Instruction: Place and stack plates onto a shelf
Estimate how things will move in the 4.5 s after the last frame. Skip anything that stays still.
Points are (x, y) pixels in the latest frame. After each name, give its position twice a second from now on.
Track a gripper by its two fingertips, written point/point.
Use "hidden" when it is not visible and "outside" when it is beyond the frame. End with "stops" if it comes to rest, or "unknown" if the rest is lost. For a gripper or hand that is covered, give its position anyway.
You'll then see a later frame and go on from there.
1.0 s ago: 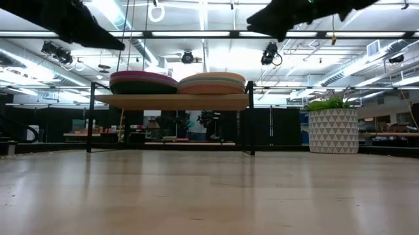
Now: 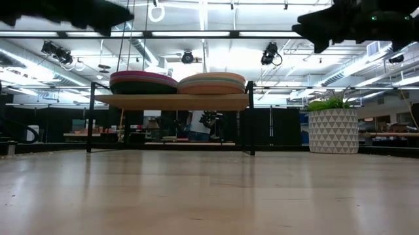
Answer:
robot's left gripper: (134, 12)/(129, 8) (123, 39)/(119, 36) (118, 50)/(115, 47) (117, 56)/(114, 54) (114, 53)/(111, 51) (105, 35)/(104, 34) stops
robot's right gripper: (297, 19)/(291, 27) (310, 22)/(304, 31) (312, 42)/(308, 50) (308, 54)/(308, 60) stops

